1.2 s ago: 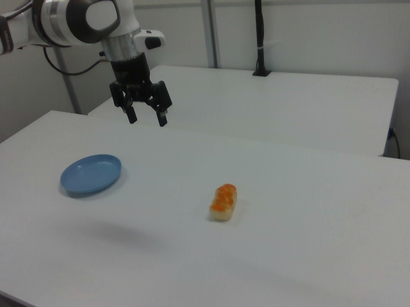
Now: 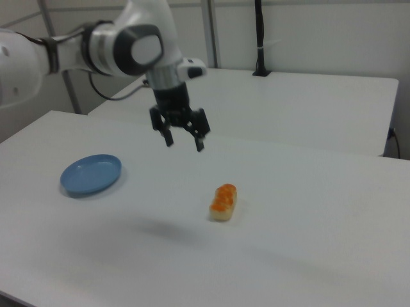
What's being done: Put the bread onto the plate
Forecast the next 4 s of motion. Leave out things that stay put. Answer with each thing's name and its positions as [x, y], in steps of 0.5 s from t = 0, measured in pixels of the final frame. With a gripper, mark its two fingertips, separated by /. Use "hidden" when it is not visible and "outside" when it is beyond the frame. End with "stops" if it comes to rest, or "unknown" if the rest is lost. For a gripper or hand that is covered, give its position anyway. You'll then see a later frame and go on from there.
orange-topped bread roll: [224, 202] [224, 202] [223, 202] [200, 194] [144, 174] [100, 162] [94, 168] stops
gripper: [200, 150]/[172, 146] [221, 190]/[195, 185] [237, 207]/[210, 203] [221, 199]/[212, 197] [149, 169]/[142, 168] [100, 164]/[93, 163] [96, 173]/[84, 171] [102, 165]/[82, 162] [130, 132]/[108, 131]

